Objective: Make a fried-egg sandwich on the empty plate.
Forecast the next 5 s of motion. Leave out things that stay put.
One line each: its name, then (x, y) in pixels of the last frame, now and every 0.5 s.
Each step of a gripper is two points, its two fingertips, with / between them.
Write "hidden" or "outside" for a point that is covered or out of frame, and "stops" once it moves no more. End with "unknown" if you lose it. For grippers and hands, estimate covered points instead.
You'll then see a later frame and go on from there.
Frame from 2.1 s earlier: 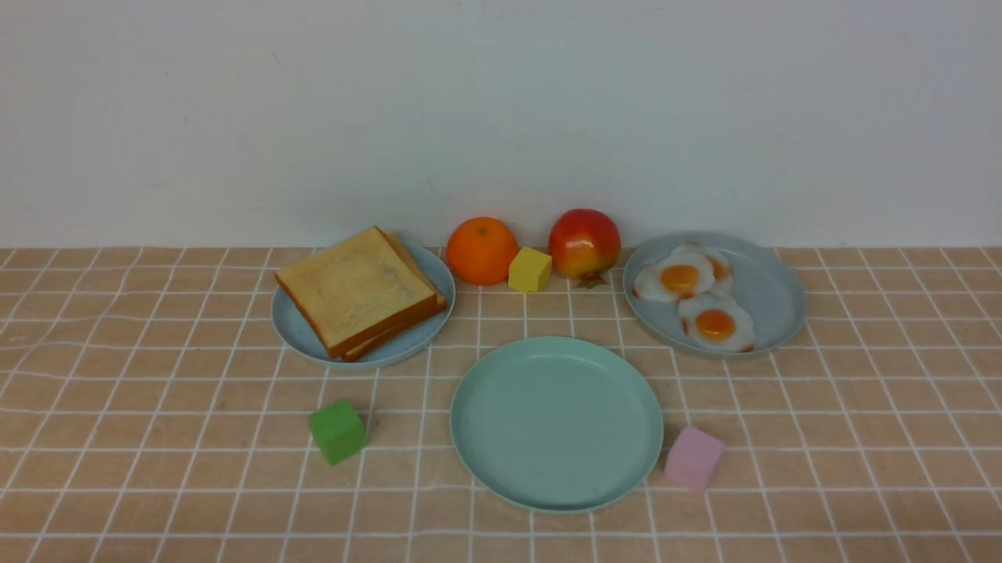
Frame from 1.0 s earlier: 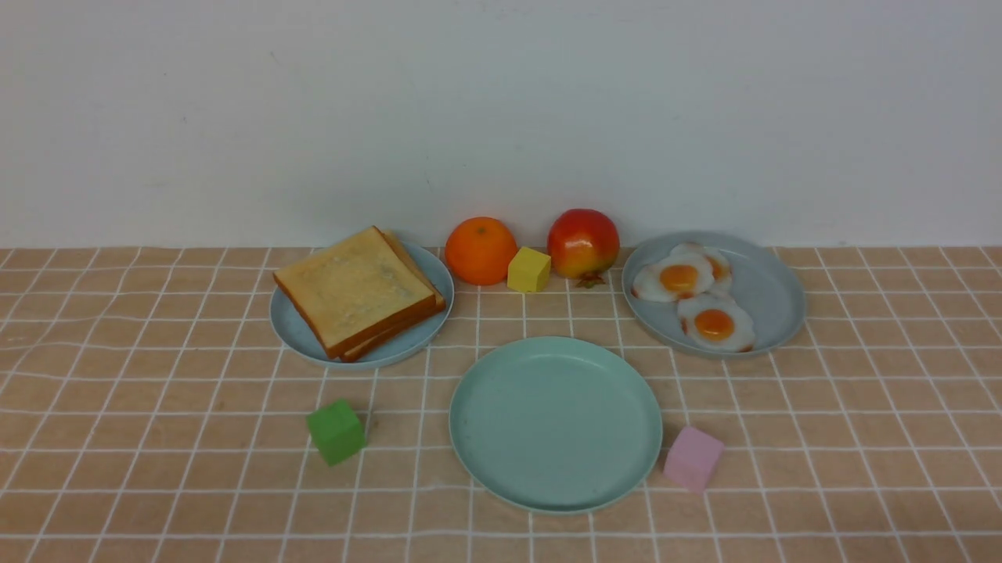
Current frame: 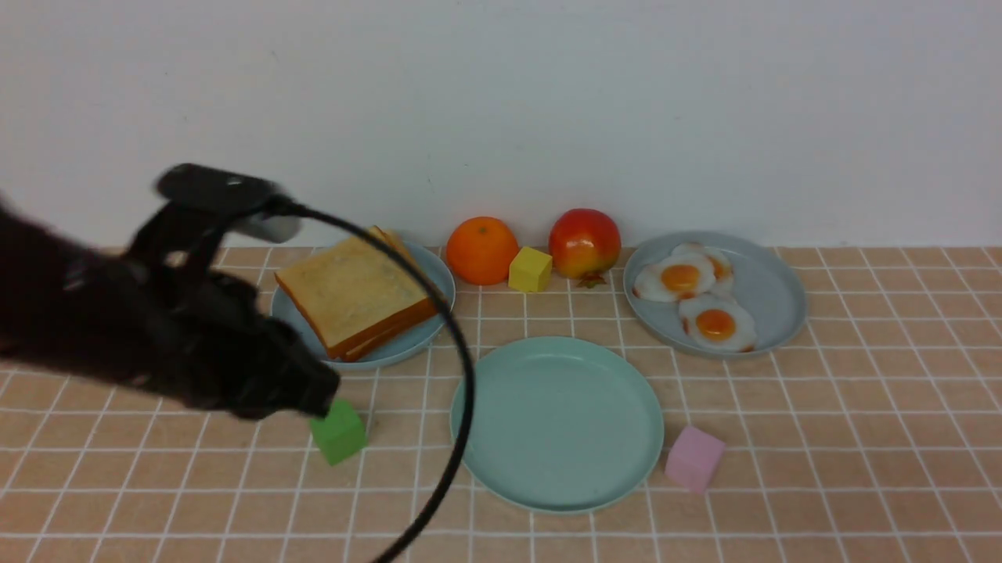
toast slice: (355, 288) (355, 288) (357, 288) (357, 287) (356, 286) (401, 301) (517, 339) (561, 411) (562, 428) stops
robot's left gripper: (326, 387)/(326, 387) (355, 309)/(367, 320) (345, 300)/(375, 330) (343, 275)/(374, 306) (348, 305)/(374, 336) (359, 316)/(360, 317) (509, 351)/(511, 353) (562, 447)/(564, 452) (554, 367)/(589, 431) (371, 240)/(371, 240) (231, 383)/(231, 383)
robot's right gripper: outside outside outside outside outside outside outside outside (997, 448)/outside (779, 317)/(818, 317) (727, 270)/(758, 277)

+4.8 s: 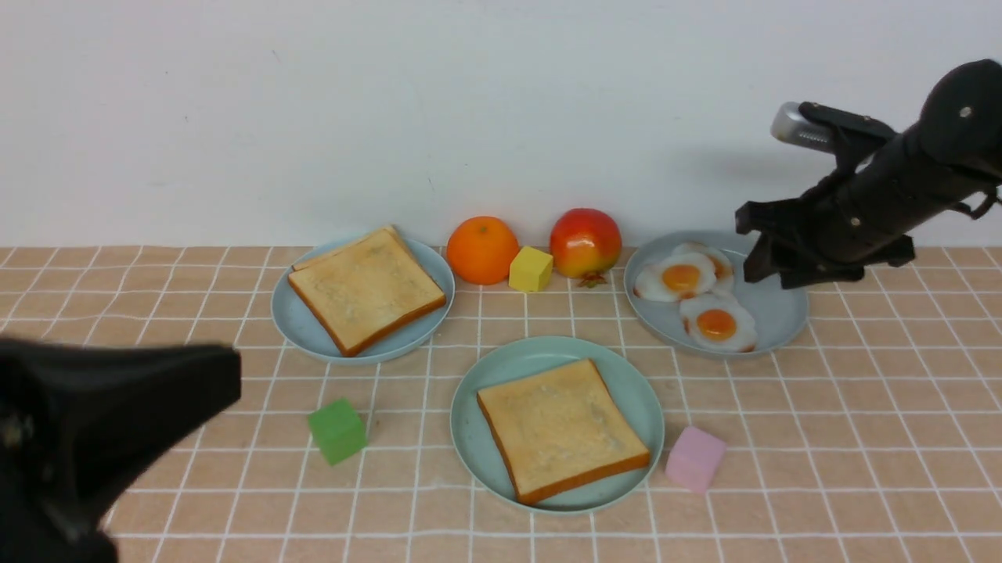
fried egg: (675, 277) (675, 277) (675, 277) (675, 277) (672, 275) (671, 275) (668, 269) (667, 236) (619, 304) (555, 403) (560, 414)
robot's left gripper: (233, 364)/(233, 364) (234, 383)/(234, 383) (236, 383)/(236, 383) (237, 384)/(237, 384) (237, 384)/(238, 385) (237, 384)/(239, 385) (235, 383)/(240, 386) (226, 371)/(232, 375) (222, 366)/(230, 371) (211, 388)/(220, 395) (208, 395)/(219, 402)
robot's right gripper: (747, 270)/(781, 276) (728, 256)/(758, 265) (700, 262)/(727, 273) (694, 271)/(719, 284) (689, 262)/(714, 277) (688, 259)/(712, 274) (698, 265)/(704, 269) (720, 195)/(726, 199) (630, 323)/(637, 325) (584, 374)/(591, 378) (583, 361)/(620, 380)

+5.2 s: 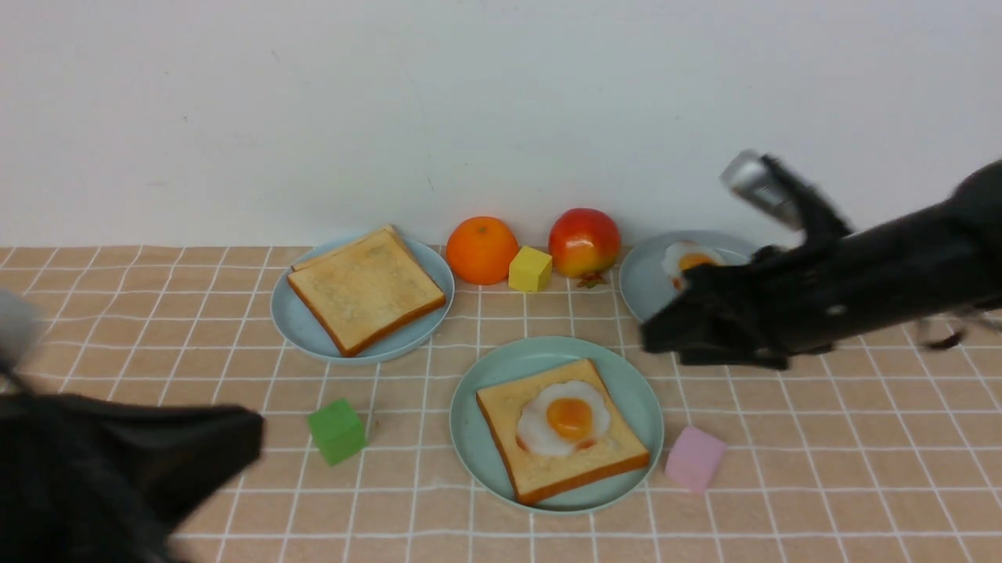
toast slice: (365, 291) (365, 291) (365, 291) (365, 291) (359, 284) (391, 300) (485, 354) (548, 391) (559, 409) stops
robot's left gripper: (245, 428)/(256, 435) (416, 355)/(416, 355) (364, 296)/(370, 301) (368, 302)/(396, 335) (378, 317)/(384, 325) (370, 251)/(375, 257) (547, 384)/(550, 392) (563, 412)/(567, 419) (571, 442)/(574, 448) (568, 434)/(580, 462) (588, 354)/(605, 374)
robot's right gripper: (647, 342)/(680, 354) outside outside outside outside outside outside outside outside outside outside

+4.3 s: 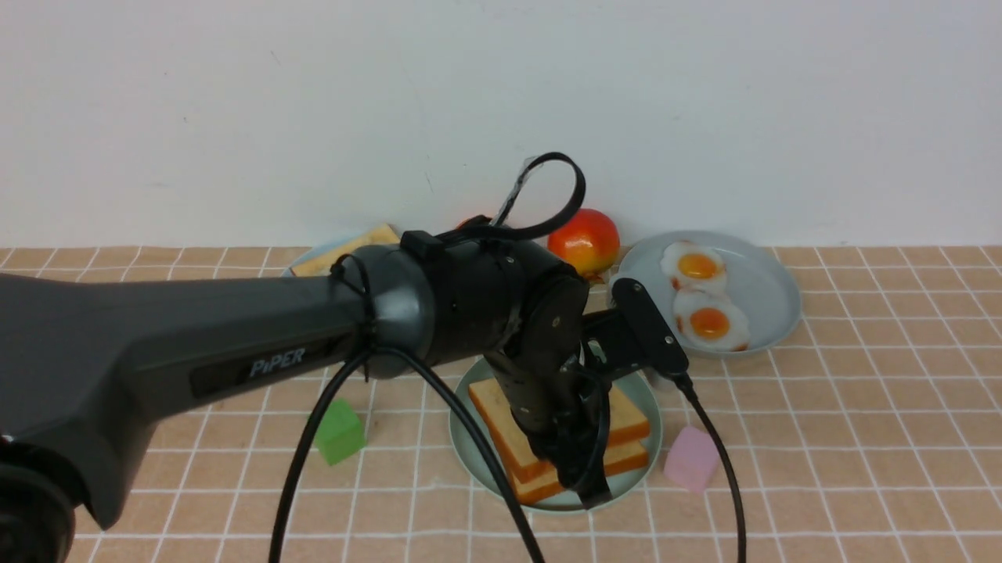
robot's left gripper: (571, 441)/(576, 452) (563, 424)/(582, 465) (514, 224)/(514, 224) (211, 396)/(211, 396) (237, 486)/(237, 486) (245, 506)/(245, 506) (247, 510)/(247, 510) (249, 516)/(250, 517) (248, 516)/(250, 518) (246, 514)/(249, 517) outside

